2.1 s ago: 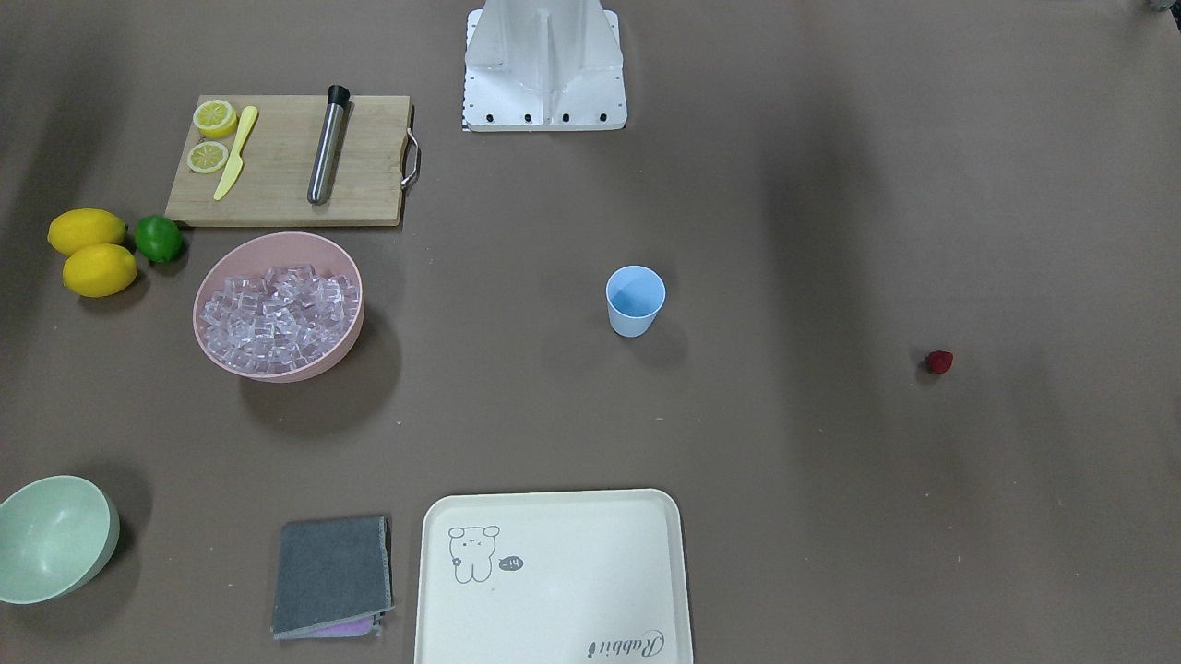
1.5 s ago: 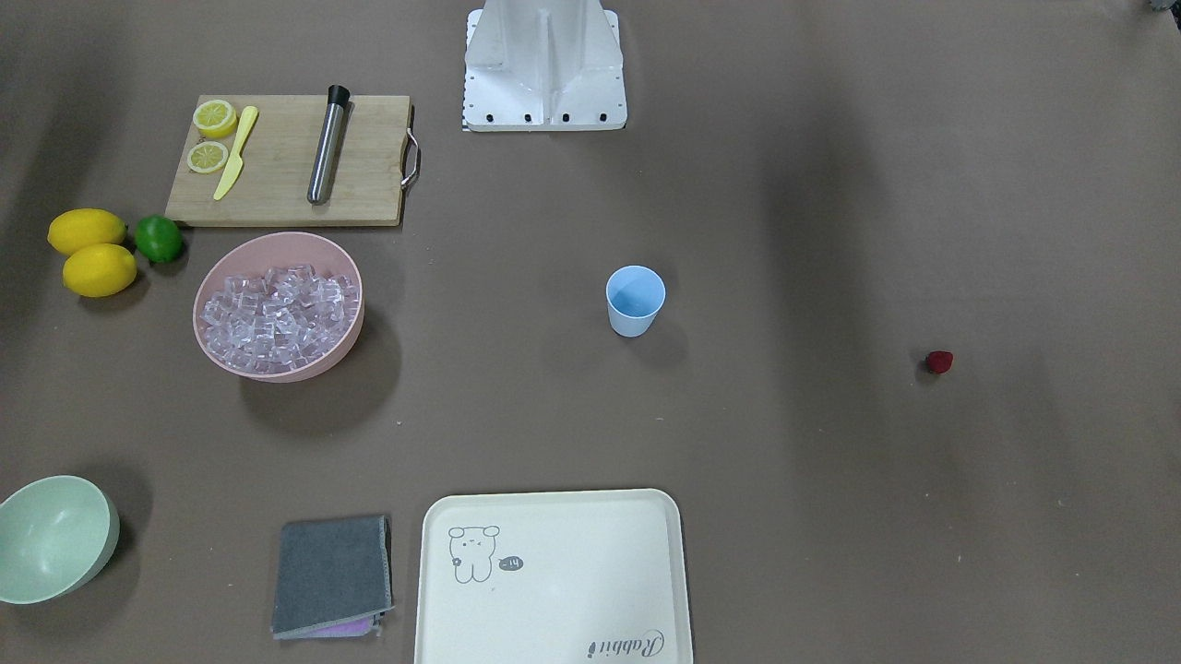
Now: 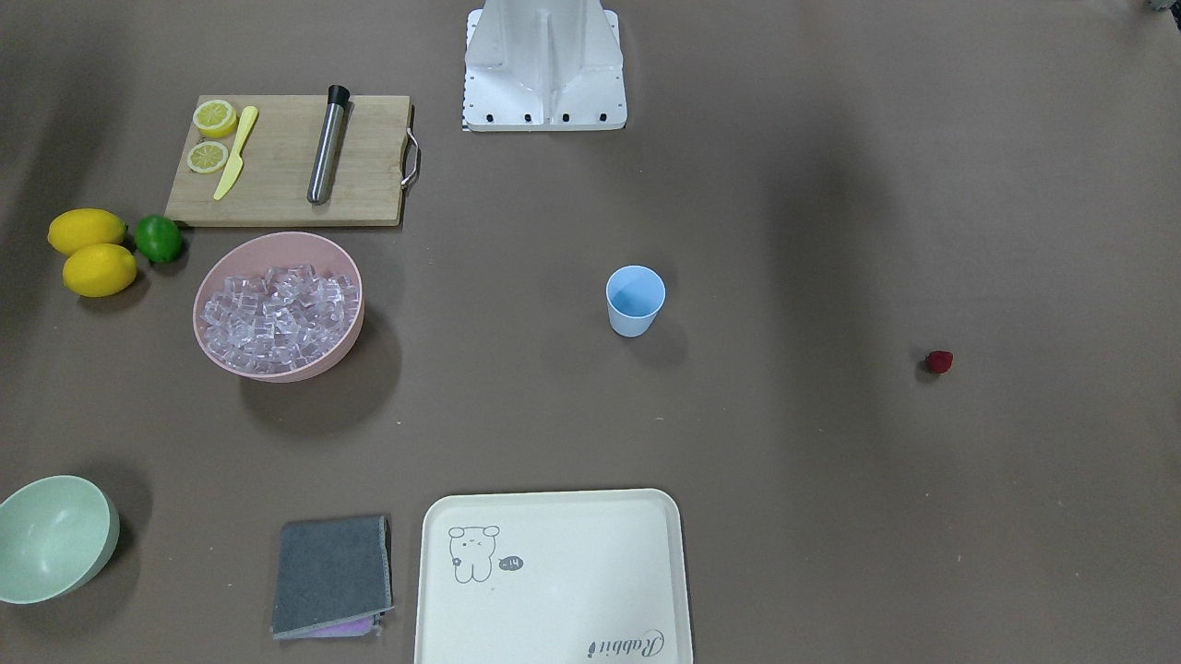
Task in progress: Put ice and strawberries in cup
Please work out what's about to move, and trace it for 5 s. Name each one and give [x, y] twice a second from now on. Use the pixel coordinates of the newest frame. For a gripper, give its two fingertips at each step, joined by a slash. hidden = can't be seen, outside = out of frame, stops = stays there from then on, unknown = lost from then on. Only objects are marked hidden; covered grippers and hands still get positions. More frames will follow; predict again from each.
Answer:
clear ice cube: [284, 293] [284, 293] [284, 293] [284, 293] [284, 293] [284, 293] [284, 293] [284, 293] [284, 293] [319, 288] [389, 276]
robot's left gripper: outside outside/[1177, 209] outside/[1160, 211] stops
robot's right gripper: outside outside outside [167, 284]/[93, 276] [275, 283]/[204, 278] [306, 283]/[239, 276] [311, 293]/[252, 285] [304, 300]/[258, 293] [305, 301]/[266, 294] [294, 303]/[273, 299] [314, 303]/[293, 300]

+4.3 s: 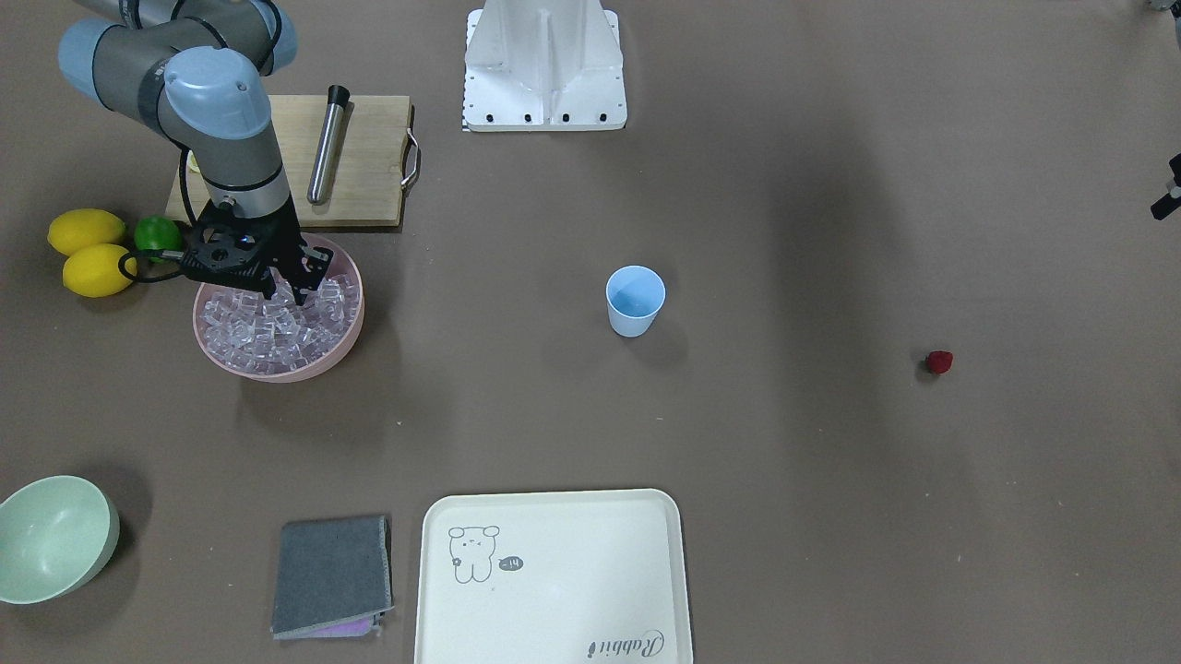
clear ice cube: [284, 293] [354, 282] [425, 270] [495, 258] [590, 268] [631, 275] [637, 284] [636, 294] [635, 304] stops
robot's right gripper: [303, 301]/[269, 295] [295, 304]/[274, 301] [360, 300]/[339, 297] [503, 267]/[481, 267] [602, 275]/[581, 272] [644, 282]/[624, 280] [668, 284]/[614, 279] [601, 298]/[528, 294] [433, 320]/[359, 314] [327, 313]/[252, 314] [317, 305]/[251, 305]

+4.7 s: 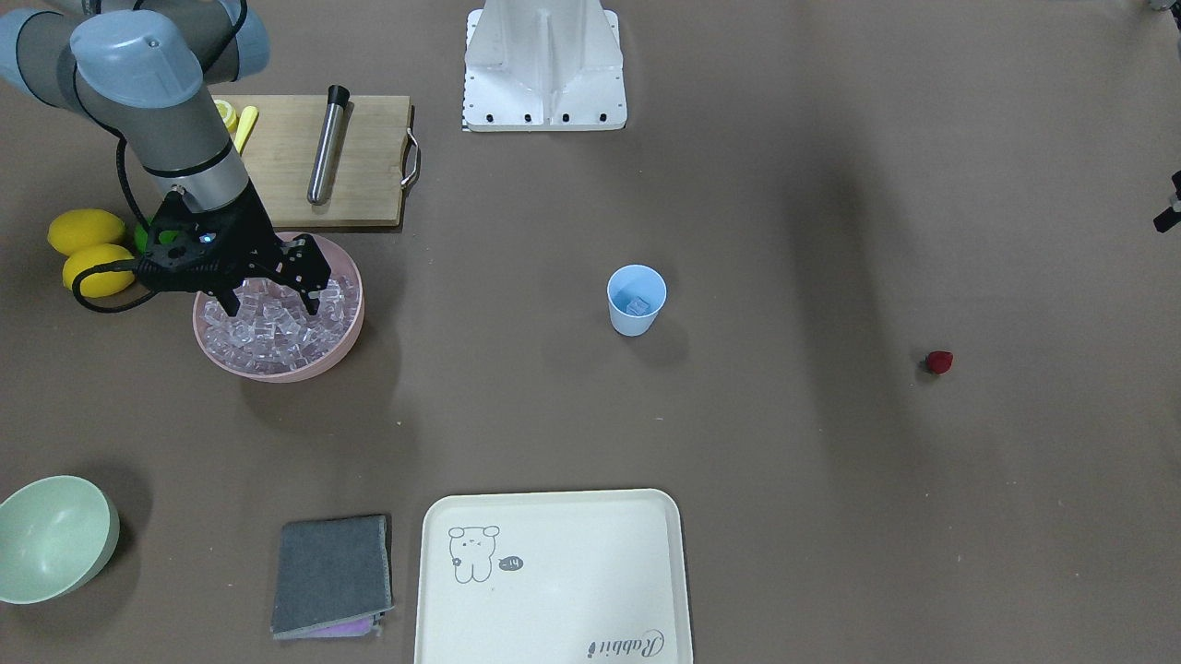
clear ice cube: [323, 291] [323, 291] [323, 291] [324, 291] [324, 292] [323, 293] [377, 290] [484, 284] [591, 278] [642, 282] [634, 298]
robot's right gripper: [315, 311]/[241, 313] [328, 303]/[266, 298] [349, 302]/[289, 288] [345, 305]/[304, 296] [344, 302]/[317, 296] [338, 302]/[318, 297] [379, 295]/[357, 289] [518, 278]/[495, 274] [646, 292]/[623, 286] [654, 288]/[632, 282] [666, 285]/[603, 272]

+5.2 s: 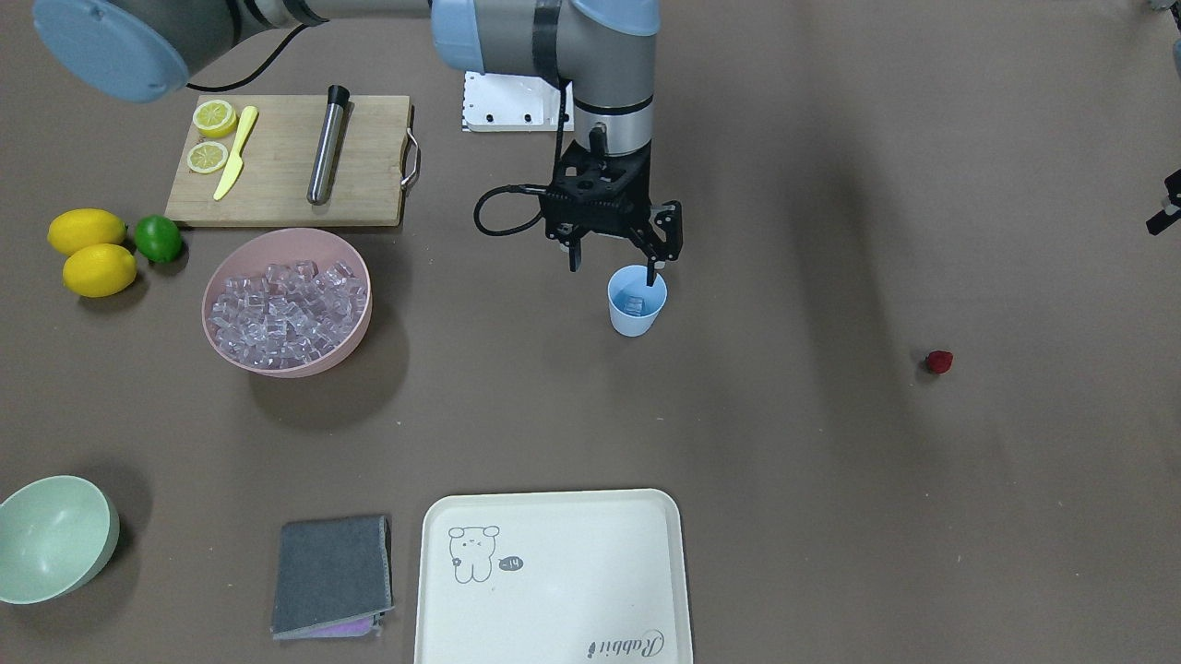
clear ice cube: [297, 312] [297, 312] [297, 312] [297, 312] [297, 312] [297, 312] [297, 312] [297, 312] [299, 311] [342, 298] [384, 284]
robot's right gripper: [644, 282]/[575, 270] [525, 277]/[455, 270] [407, 285]/[339, 278] [331, 293]/[260, 282] [304, 322]/[237, 309] [327, 314]/[269, 303] [323, 316]/[278, 309] [318, 317]/[281, 312] [313, 315]/[290, 312] [318, 310]/[295, 308] [390, 293]/[368, 290]

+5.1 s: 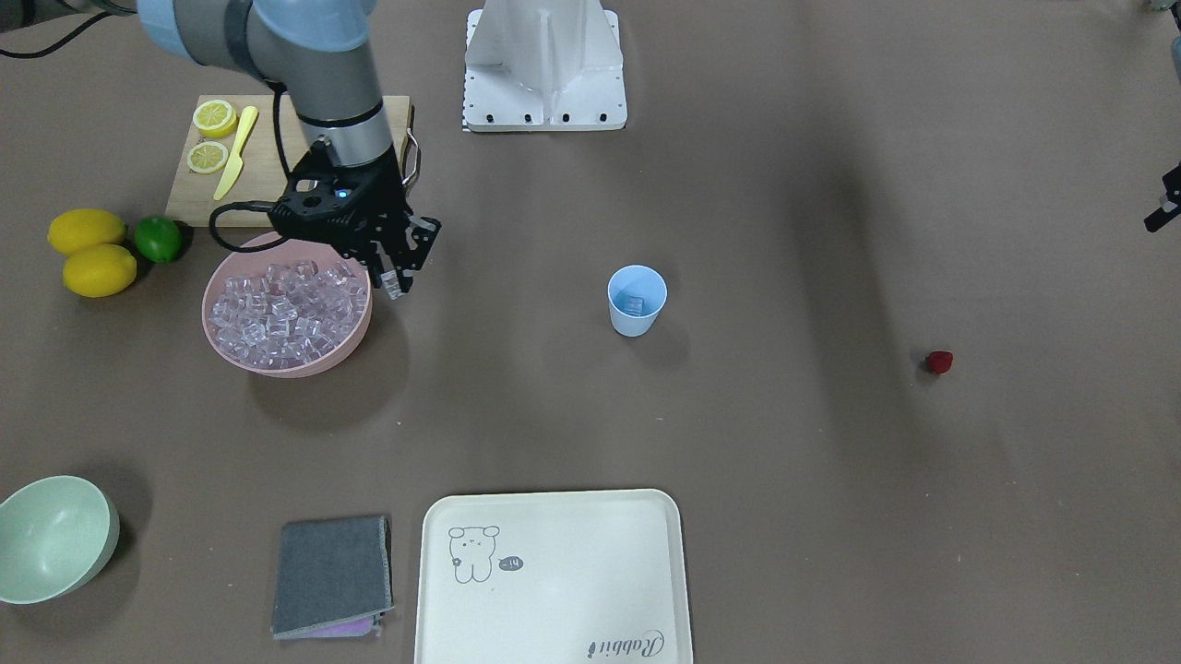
clear ice cube: [391, 282] [490, 279] [588, 276] [637, 283] [641, 298] stops
robot's left gripper: outside/[1150, 225] outside/[1148, 225] outside/[1147, 226] outside/[1147, 226] outside/[1149, 228] outside/[1138, 243] [1138, 310]/[1068, 280] [1059, 330]/[991, 304] [1011, 343]/[944, 320] [995, 372]/[929, 350] [986, 383]/[924, 361]
robot's right gripper: [411, 288]/[389, 284] [564, 276]/[543, 271] [637, 280]/[616, 275] [656, 279]/[610, 268] [578, 301]/[514, 278] [375, 281]/[300, 260] [205, 287]/[114, 279] outside outside outside outside

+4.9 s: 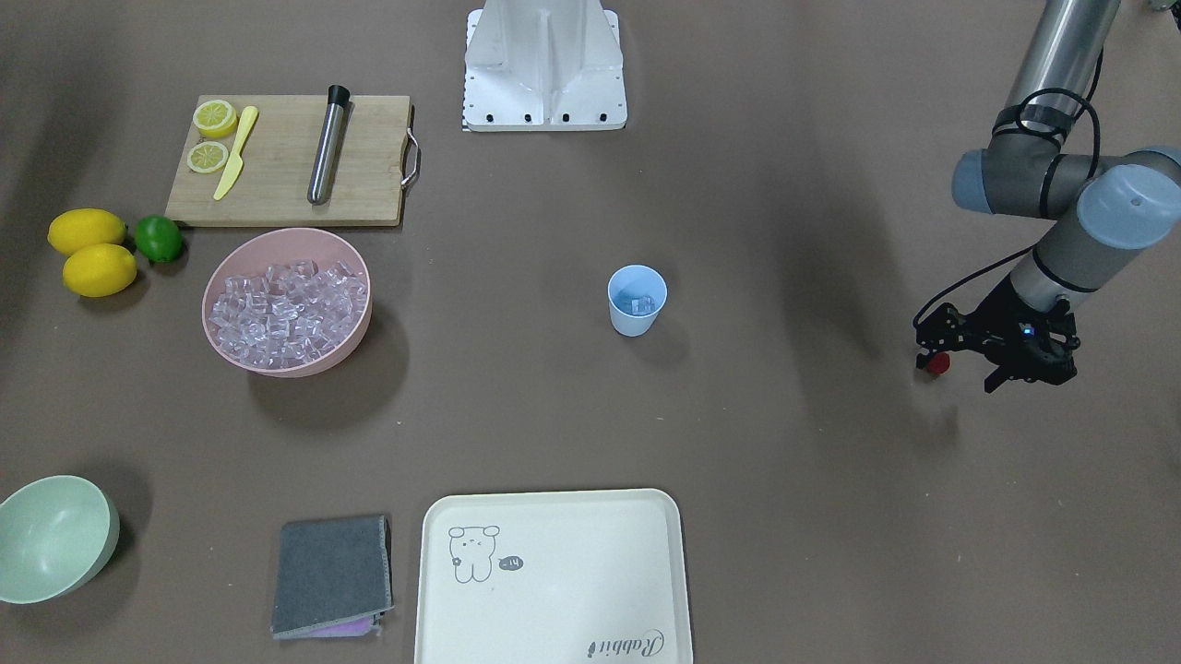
red strawberry: [937, 361] [937, 361] [937, 361] [937, 361] [937, 361] [922, 354] [897, 341] [802, 312] [676, 274] [641, 275] [634, 288]
robot's left gripper: [985, 384]/[923, 362] [987, 375]/[931, 354] [974, 374]/[929, 357] [967, 373]/[923, 356] [962, 372]/[920, 356] [949, 370]/[924, 360] [918, 355]/[898, 346] [797, 311]/[779, 302] [667, 280]/[649, 270] [650, 278]/[632, 268] [671, 283]/[623, 258]

